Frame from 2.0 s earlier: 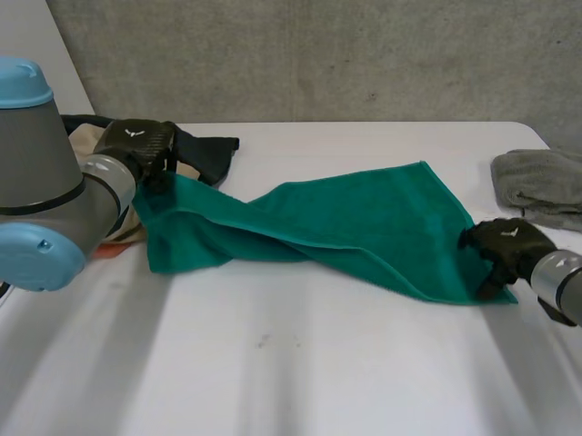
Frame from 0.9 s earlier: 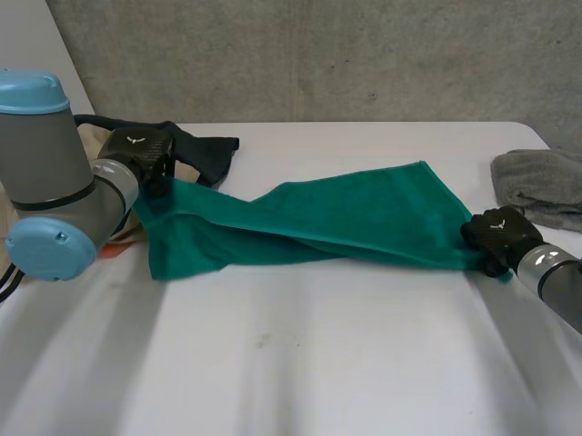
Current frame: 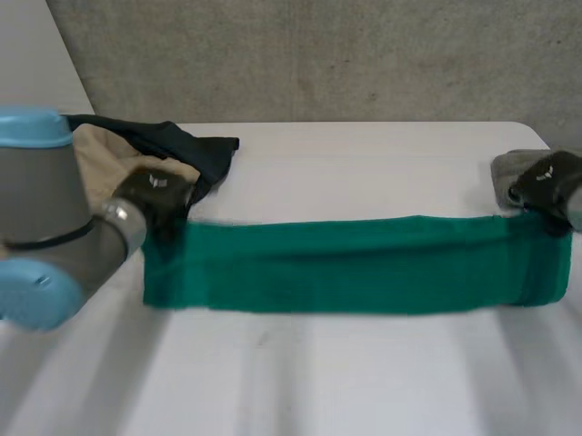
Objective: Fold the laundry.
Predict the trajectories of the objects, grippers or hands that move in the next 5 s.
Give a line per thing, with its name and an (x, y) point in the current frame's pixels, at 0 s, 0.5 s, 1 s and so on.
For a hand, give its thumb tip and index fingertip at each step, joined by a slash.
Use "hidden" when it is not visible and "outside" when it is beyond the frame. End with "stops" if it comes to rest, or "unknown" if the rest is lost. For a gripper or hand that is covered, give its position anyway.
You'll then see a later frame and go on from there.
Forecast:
green towel: (358, 264) (353, 60) (327, 201) (320, 229) (324, 225) (327, 223) (338, 254) (351, 291) (348, 279) (344, 266) (366, 267)
left robot hand: (169, 240)/(184, 223) (142, 42)/(151, 20) (175, 238)/(190, 204) (164, 300)/(183, 258) (167, 286)/(185, 246) (168, 268)/(185, 233) (148, 297)/(168, 262) (139, 331)/(161, 288) (165, 301)/(183, 241) (190, 270)/(205, 195) (189, 268)/(206, 186)
right robot hand: (555, 231)/(515, 200) (569, 60)/(562, 18) (510, 215)/(487, 175) (498, 248)/(472, 208) (495, 257)/(468, 218) (499, 263)/(470, 225) (535, 285)/(507, 253) (571, 316)/(543, 290) (555, 312)/(526, 274) (540, 307)/(509, 258) (498, 271)/(464, 226)

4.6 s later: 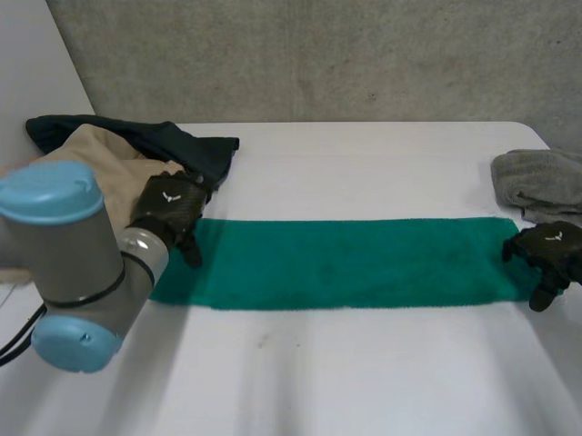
green towel: (344, 263) (372, 268) (386, 273) (355, 280) (373, 278) (331, 280) (331, 284) (331, 289) (329, 287) (332, 264) (345, 210)
left robot hand: (195, 264)/(209, 185) (187, 269)/(205, 186) (180, 274)/(201, 187) (181, 273)/(204, 185) (208, 279)/(234, 191) (212, 250)/(236, 155) (251, 291)/(268, 208) (289, 332)/(301, 262) (320, 290)/(364, 209) (337, 256)/(399, 165) (331, 234)/(391, 135)
right robot hand: (537, 306)/(506, 254) (488, 262)/(453, 219) (427, 239)/(384, 197) (382, 267)/(330, 193) (475, 278)/(445, 240) (318, 303)/(265, 245) (347, 312)/(304, 249) (376, 322)/(343, 253) (365, 338)/(328, 264) (364, 313)/(329, 244) (377, 227)/(352, 179)

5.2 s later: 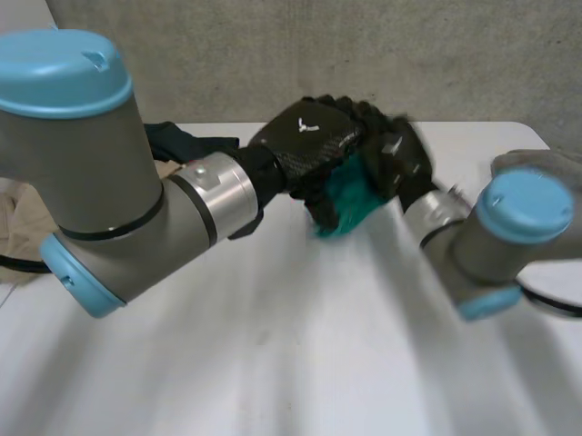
green towel: (350, 189) (417, 181) (483, 173) (550, 164) stops
khaki shorts: (95, 202) (95, 202) (95, 202) (95, 202) (96, 203) (159, 245) (244, 301) (257, 298) (288, 276) (321, 260) (324, 262)
left robot hand: (329, 225)/(387, 124) (332, 215)/(393, 109) (334, 205)/(398, 94) (336, 194)/(404, 79) (166, 198)/(193, 134) (210, 226)/(225, 170) (330, 254)/(354, 174) (205, 253)/(237, 162) (163, 288)/(194, 203) (186, 297)/(221, 215) (201, 323)/(237, 254)
right robot hand: (382, 193)/(362, 153) outside outside outside (450, 243)/(408, 163) (461, 235)/(424, 153) (471, 240)/(437, 156) (442, 256)/(409, 190) (422, 202)/(393, 139) (435, 208)/(390, 122) (467, 266)/(423, 192)

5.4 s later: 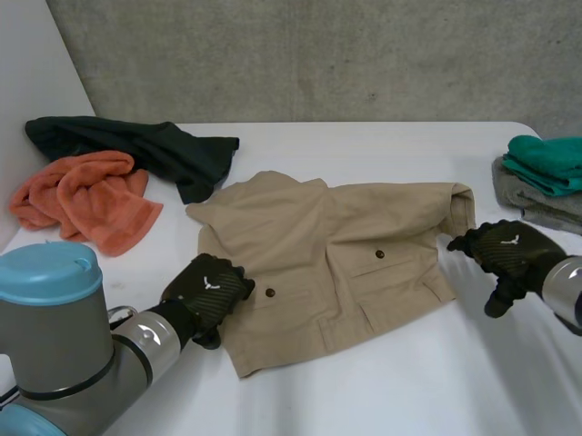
khaki shorts: (326, 263) (340, 245) (356, 231) (362, 210) (348, 169) (335, 127) (320, 186) (317, 237) (322, 239) (327, 241) (339, 255)
left robot hand: (213, 344)/(250, 286) (242, 336)/(279, 271) (248, 306)/(282, 237) (231, 269)/(261, 200) outside outside (160, 29)/(180, 11) (174, 89)/(194, 65) (196, 190)/(217, 155) (218, 290)/(240, 245) (233, 307)/(256, 259)
right robot hand: (492, 312)/(449, 247) (473, 252)/(454, 198) (472, 198)/(463, 141) (493, 153)/(476, 87) (507, 108)/(488, 59) (522, 62)/(501, 30) (491, 74)/(473, 35) (468, 133)/(448, 86) (469, 196)/(442, 153) (471, 260)/(437, 220) (482, 281)/(447, 244)

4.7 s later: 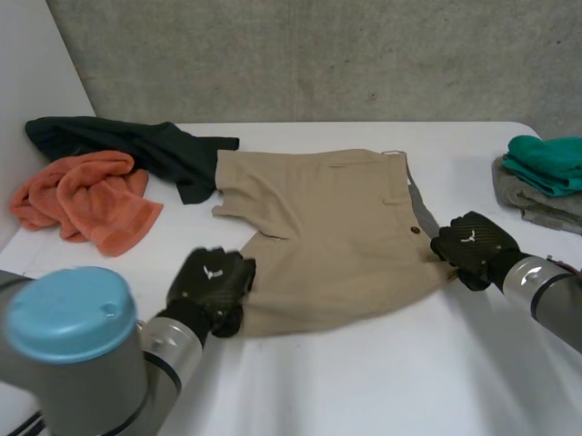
khaki shorts: (329, 242) (345, 264) (354, 272) (354, 257) (353, 242) (347, 235) (364, 246) (334, 254) (327, 258) stops
left robot hand: (227, 331)/(249, 282) (238, 292)/(261, 244) (248, 263)/(272, 212) (259, 247)/(284, 189) (270, 232)/(296, 165) (236, 226)/(257, 171) (202, 205)/(224, 126) (193, 182)/(216, 90) (263, 214)/(279, 126) (286, 265)/(300, 189) (304, 226)/(342, 140)
right robot hand: (471, 285)/(435, 247) (489, 278)/(455, 243) (495, 276)/(462, 238) (481, 280)/(452, 232) (467, 284)/(441, 227) (481, 267)/(460, 224) (474, 215)/(445, 174) (336, 269)/(270, 211) (365, 244)/(334, 163) (389, 271)/(354, 204) (394, 266)/(359, 197)

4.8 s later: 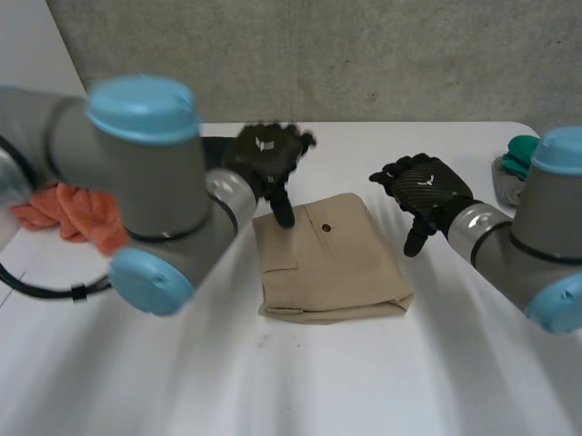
green towel: (550, 164) (550, 164) (550, 164) (550, 164) (549, 183) stops
khaki shorts: (329, 262) (325, 258) (346, 210) (493, 87) (548, 140) (549, 154) stops
dark green shorts: (145, 152) (145, 152) (145, 152) (145, 152) (145, 152) hidden (145, 152) (145, 152) (145, 153) (179, 179) (268, 237)
left robot hand: (287, 223)/(313, 140) (328, 230)/(386, 139) (342, 210)/(413, 113) (339, 158)/(408, 42) (338, 174)/(404, 64) (354, 177)/(430, 58) (237, 91)/(278, 11) (159, 130)/(179, 72) (135, 173)/(147, 130) (173, 177)/(192, 134) (228, 194)/(261, 132)
right robot hand: (409, 253)/(371, 178) (372, 287)/(341, 225) (377, 222)/(358, 177) outside outside outside (545, 114)/(533, 7) (497, 202)/(470, 113) (461, 270)/(423, 193) (462, 272)/(425, 194) (464, 272)/(429, 191)

